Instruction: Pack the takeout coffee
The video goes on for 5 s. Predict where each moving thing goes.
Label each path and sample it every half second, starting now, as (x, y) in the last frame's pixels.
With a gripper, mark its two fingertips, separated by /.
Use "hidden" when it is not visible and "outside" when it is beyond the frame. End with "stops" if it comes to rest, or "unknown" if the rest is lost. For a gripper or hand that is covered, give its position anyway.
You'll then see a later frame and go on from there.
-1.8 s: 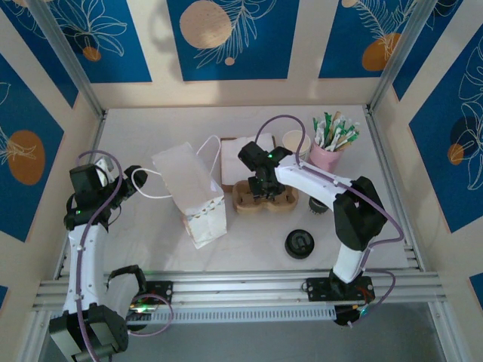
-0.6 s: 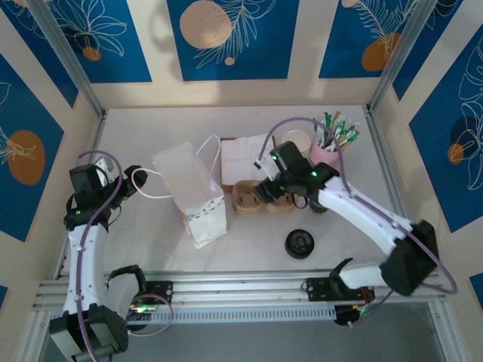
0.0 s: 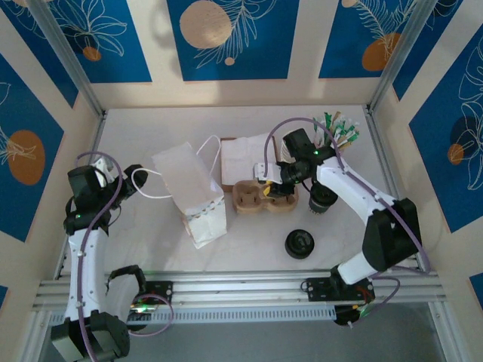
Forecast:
brown cardboard cup carrier: (265, 195) (265, 195) (265, 195) (265, 195) (264, 195) (264, 194) (263, 193) (261, 193) (259, 188) (265, 178) (266, 174)
robot's left gripper: (129, 183)/(144, 170) (129, 183)/(144, 171) (129, 184)/(144, 171) (129, 184)/(144, 171) (129, 185)/(144, 172) (129, 185)/(144, 172) (126, 187)/(142, 173) (113, 181)/(131, 166) (111, 180)/(130, 166) (99, 172)/(121, 157) (137, 132)/(157, 131)
robot's right gripper: (265, 193)/(265, 184) (266, 199)/(262, 185) (267, 201)/(264, 188) (266, 201)/(264, 190) (266, 197)/(264, 188) (265, 198)/(263, 188) (263, 195)/(262, 186) (263, 194)/(261, 185) (260, 195)/(258, 186) (262, 181)/(264, 171) (276, 177)/(281, 170)

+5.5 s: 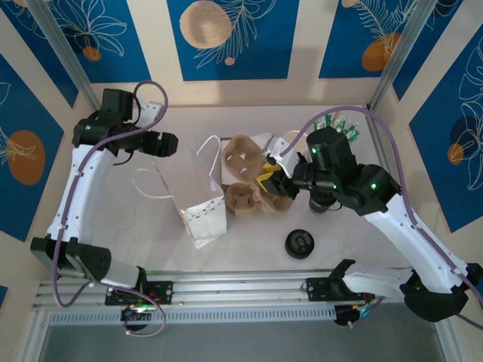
floral paper bag: (192, 195) (192, 195) (192, 195) (199, 202) (206, 209) (212, 213) stops
brown cardboard cup carrier: (255, 174) (217, 185) (183, 167) (186, 170) (190, 173) (195, 181) (202, 193) (199, 188) (202, 187) (205, 190) (208, 190)
robot's left gripper: (152, 139)/(174, 144) (140, 159)/(153, 149) (161, 172)/(170, 161) (168, 189)/(176, 178) (173, 197)/(183, 188) (159, 187)/(176, 178) (150, 181)/(172, 175) (150, 181)/(171, 175) (148, 179)/(170, 173) (145, 171)/(168, 168) (154, 176)/(172, 175)
robot's right gripper: (260, 177)/(265, 169) (221, 190)/(225, 181) (185, 172)/(189, 164) (171, 165)/(177, 159) (184, 174)/(190, 168) (195, 189)/(200, 182) (202, 195)/(207, 189) (195, 187)/(200, 180) (200, 187)/(205, 181) (205, 193)/(209, 187) (210, 197)/(214, 191)

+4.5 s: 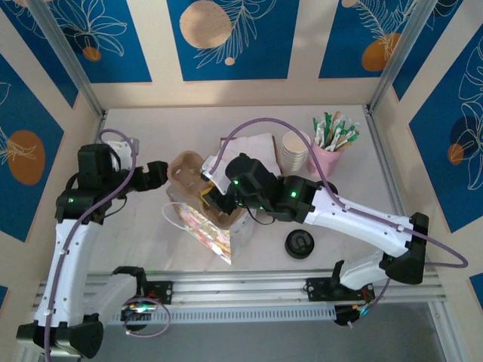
brown cardboard cup carrier: (205, 190) (208, 190) (211, 190) (211, 192) (211, 192) (210, 194) (210, 198) (212, 203) (214, 205) (214, 208) (214, 213)
robot's left gripper: (145, 171)/(168, 168) (154, 175)/(172, 174) (156, 179)/(172, 179) (164, 182)/(177, 183) (163, 185)/(177, 185) (157, 186)/(173, 186) (155, 185)/(171, 186) (157, 185)/(173, 186) (159, 184)/(174, 185) (160, 185)/(174, 186) (151, 184)/(168, 183)
robot's right gripper: (205, 193)/(209, 187) (210, 197)/(214, 191) (212, 195)/(216, 189) (213, 196)/(217, 190) (213, 196)/(217, 190) (214, 201)/(218, 195) (214, 206)/(217, 200) (215, 210)/(218, 203) (216, 211)/(218, 205) (216, 215)/(218, 210) (218, 221)/(221, 215)

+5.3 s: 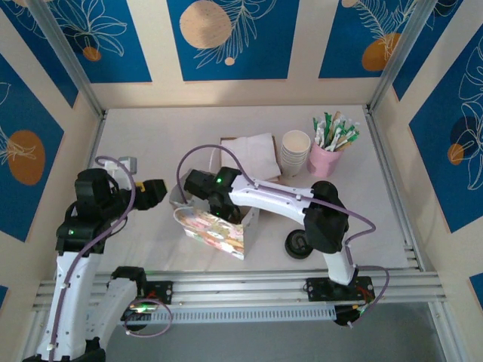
robot's left gripper: (148, 184)/(165, 182) (146, 183)/(163, 181) (145, 183)/(163, 181) (141, 180)/(162, 177) (137, 175)/(161, 173) (147, 175)/(169, 172) (149, 179)/(171, 177) stops
robot's right gripper: (218, 224)/(221, 219) (219, 229)/(223, 221) (208, 219)/(217, 195) (201, 194)/(217, 165) (258, 142)/(286, 127) (307, 172)/(335, 179) (314, 189)/(341, 199) (313, 186)/(339, 193) (315, 189)/(339, 195) stops

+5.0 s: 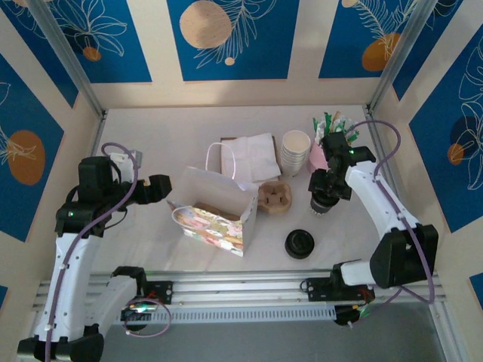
black lidded coffee cup: (324, 198) (282, 178) (238, 174) (211, 190) (212, 193) (213, 197) (214, 201) (214, 205) (210, 208) (206, 209) (203, 210)
robot's left gripper: (148, 183)/(170, 181) (145, 176)/(167, 171) (144, 180)/(166, 173) (143, 184)/(166, 178) (144, 190)/(166, 184) (146, 195)/(168, 189) (147, 197)/(170, 191) (149, 198)/(171, 192) (153, 200)/(170, 194) (160, 210)/(171, 204) (165, 220)/(175, 213)
robot's right gripper: (316, 190)/(337, 194) (288, 165)/(311, 160) (233, 180)/(251, 162) (208, 200)/(218, 179) (207, 200)/(215, 180) (209, 201)/(217, 182) (210, 206)/(217, 188) (212, 213)/(219, 195) (208, 218)/(214, 200) (202, 219)/(209, 201) (199, 219)/(205, 202)

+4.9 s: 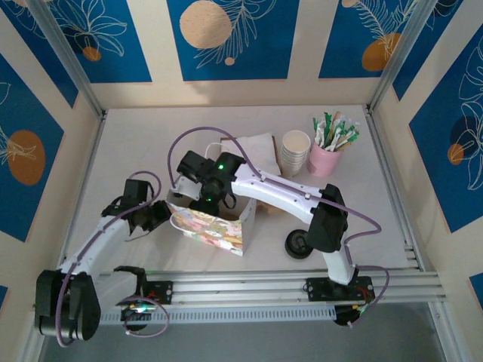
robot's right gripper: (200, 219)/(206, 201) (198, 219)/(204, 201) (197, 218)/(204, 201) (194, 216)/(200, 199) (194, 219)/(201, 202) (195, 220)/(202, 203) (192, 218)/(200, 201) (194, 223)/(201, 206) (194, 227)/(201, 210) (194, 228)/(201, 211) (194, 223)/(202, 207)

